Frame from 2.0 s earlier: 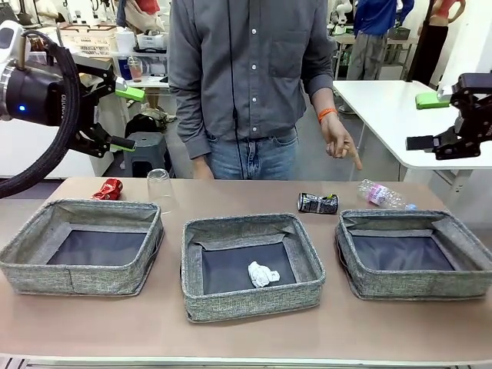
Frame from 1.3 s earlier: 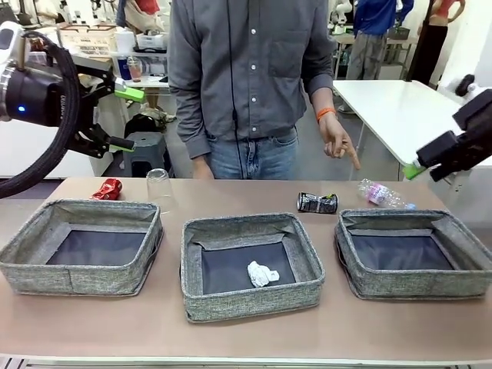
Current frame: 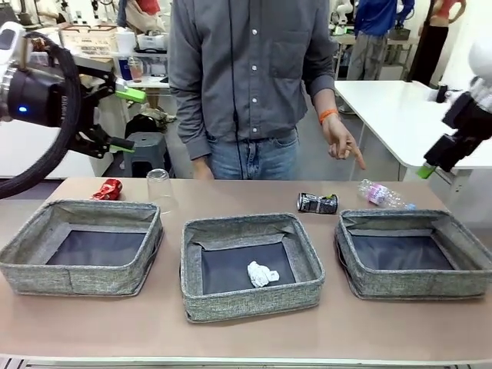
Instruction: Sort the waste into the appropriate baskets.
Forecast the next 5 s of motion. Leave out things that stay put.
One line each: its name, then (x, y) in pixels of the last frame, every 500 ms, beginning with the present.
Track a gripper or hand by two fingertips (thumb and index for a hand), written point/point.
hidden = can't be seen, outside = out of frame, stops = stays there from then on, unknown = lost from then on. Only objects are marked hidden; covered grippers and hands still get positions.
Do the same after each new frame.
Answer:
clear plastic bottle with blue cap: (385, 196) (385, 196) (385, 196) (385, 196) (386, 196) (387, 195) (388, 194) (396, 183) (402, 176) (409, 169) (403, 159)
hand on the left: (213, 183)/(208, 194) (213, 183)/(208, 194) (213, 183)/(208, 194) (213, 183)/(208, 194) (213, 183)/(208, 194) (214, 183)/(208, 194) (213, 183)/(208, 194) (211, 183)/(206, 194) (205, 183)/(199, 194) (198, 184)/(192, 195) (194, 184)/(189, 195)
hand on the right: (341, 157)/(364, 169) (341, 157)/(365, 169) (340, 156)/(365, 169) (338, 155)/(362, 168) (337, 155)/(361, 169) (337, 156)/(361, 169) (337, 157)/(361, 170) (331, 156)/(355, 169) (310, 166)/(328, 179) (289, 176)/(301, 188) (274, 184)/(280, 196)
robot's right gripper: (443, 171)/(422, 175) (422, 178)/(409, 186) (394, 183)/(382, 190) (386, 189)/(375, 195) (384, 194)/(375, 199) (383, 197)/(377, 200) (382, 196)/(379, 197) (388, 185)/(385, 186) (409, 142)/(403, 141) (414, 172)/(405, 169) (408, 165)/(400, 162)

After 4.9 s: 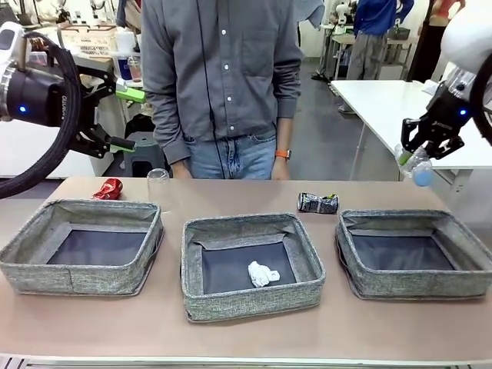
clear plastic bottle with blue cap: (414, 163) (361, 143) (308, 124) (278, 97) (283, 68) stops
hand on the left: (192, 184)/(187, 195) (201, 184)/(196, 195) (210, 184)/(205, 195) (217, 183)/(212, 195) (219, 183)/(214, 194) (211, 184)/(205, 196) stops
hand on the right: (273, 184)/(279, 196) (279, 184)/(284, 196) (284, 184)/(290, 197) (291, 185)/(297, 197) (297, 186)/(303, 198) (288, 185)/(293, 198) (285, 183)/(291, 194) (283, 180)/(290, 191) (307, 163)/(316, 174) (331, 155)/(353, 170) (343, 159)/(378, 178)
robot's right gripper: (411, 167)/(403, 164) (353, 127)/(345, 124) (281, 134)/(271, 132) (286, 101)/(273, 102) (289, 78)/(276, 79) stops

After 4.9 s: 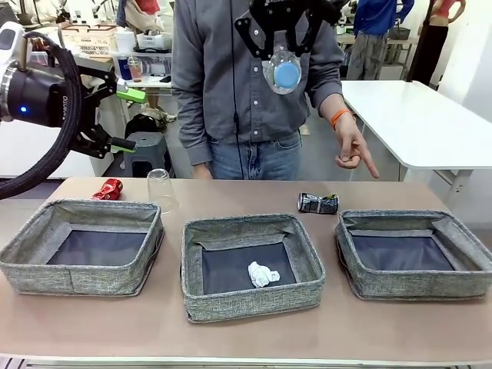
clear plastic bottle with blue cap: (282, 72) (282, 72) (339, 86) (390, 115) (431, 163) (426, 194) (422, 199) (421, 204) (421, 237) (421, 250) (421, 250)
hand on the left: (212, 185)/(207, 197) (211, 185)/(206, 197) (210, 185)/(205, 197) (210, 185)/(205, 197) (211, 185)/(205, 197) (210, 185)/(204, 197) (210, 185)/(204, 197) (209, 184)/(204, 196) (209, 184)/(203, 196) (203, 185)/(198, 197) (195, 186)/(190, 198)
hand on the right: (343, 159)/(377, 178) (345, 160)/(379, 178) (346, 160)/(380, 178) (347, 160)/(381, 178) (347, 159)/(382, 178) (346, 158)/(380, 176) (345, 158)/(379, 176) (343, 157)/(377, 175) (342, 156)/(376, 174) (326, 162)/(354, 179) (302, 172)/(320, 187)
robot's right gripper: (288, 81)/(275, 83) (288, 81)/(275, 83) (315, 87)/(303, 88) (393, 120)/(381, 121) (434, 159)/(423, 157) (425, 196)/(415, 194) (422, 201)/(412, 198) (437, 200)/(399, 190) (437, 200)/(397, 188) (415, 187)/(377, 171) (360, 140)/(343, 105)

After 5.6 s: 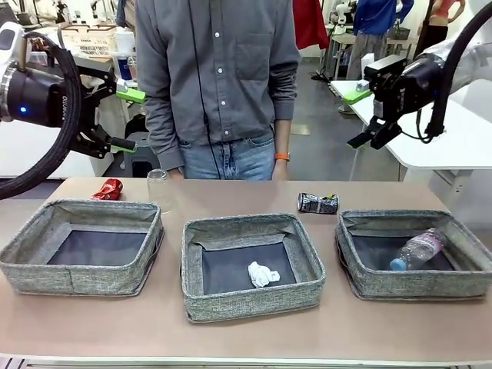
hand on the left: (184, 188)/(180, 199) (190, 188)/(185, 200) (200, 187)/(194, 198) (211, 173)/(210, 183) (202, 155)/(189, 170) (193, 151)/(168, 170) stops
hand on the right: (272, 184)/(278, 197) (274, 185)/(280, 197) (279, 186)/(284, 198) (285, 186)/(290, 199) stops
robot's left gripper: (143, 100)/(135, 144) (143, 100)/(135, 144) (143, 100)/(135, 144) (143, 100)/(135, 144) (143, 100)/(135, 144) (143, 100)/(135, 144) (143, 101)/(135, 145) (111, 152)/(95, 159) (100, 138)/(84, 126) (102, 138)/(86, 125) (111, 149)/(109, 130)
robot's right gripper: (351, 145)/(345, 102) (357, 139)/(354, 94) stops

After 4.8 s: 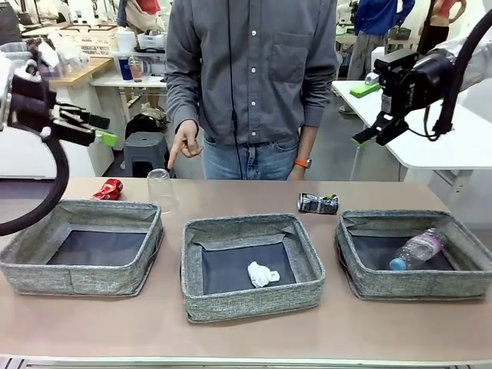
robot's left gripper: (113, 141)/(106, 125) (116, 163)/(116, 141) (132, 181)/(130, 160) (131, 181)/(129, 160) (142, 188)/(140, 169) (148, 188)/(147, 171) (154, 190)/(153, 173) (160, 191)/(160, 175) (163, 191)/(164, 177) (166, 189)/(166, 181) (167, 188)/(167, 182)

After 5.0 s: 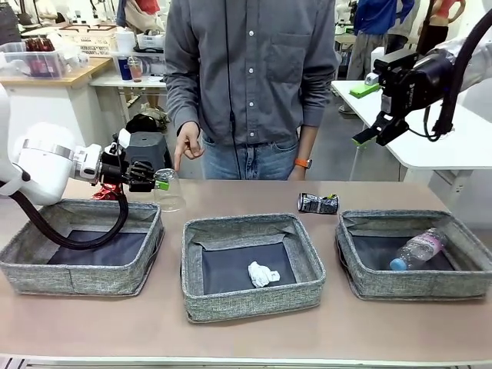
clear plastic cup: (168, 191) (168, 190) (148, 164) (125, 149) (129, 151) (131, 150) (145, 133) (168, 121) (189, 119) (209, 117) (217, 96)
hand on the left: (195, 152)/(176, 171) (195, 152)/(177, 171) (202, 168)/(194, 178) (194, 186)/(189, 196) (186, 192)/(181, 203) (185, 193)/(179, 204) (191, 194)/(185, 204) (198, 194)/(192, 204) (203, 193)/(198, 204) (209, 193)/(203, 204) (211, 193)/(205, 204)
hand on the right: (288, 188)/(293, 200) (288, 188)/(292, 200) (282, 186)/(287, 199) (271, 185)/(276, 198) (266, 186)/(272, 199) (267, 186)/(272, 198) (271, 186)/(277, 198) (277, 186)/(282, 199) (282, 187)/(287, 199) (287, 187)/(291, 200) (288, 188)/(293, 200)
robot's left gripper: (167, 188)/(167, 182) (166, 187)/(167, 181) (151, 168)/(151, 161) (128, 140)/(126, 135) (134, 142)/(132, 145) (139, 141)/(136, 145) (147, 131)/(143, 137) (204, 111)/(194, 122) (218, 110)/(199, 115) (232, 119)/(211, 121) (237, 86)/(217, 91)

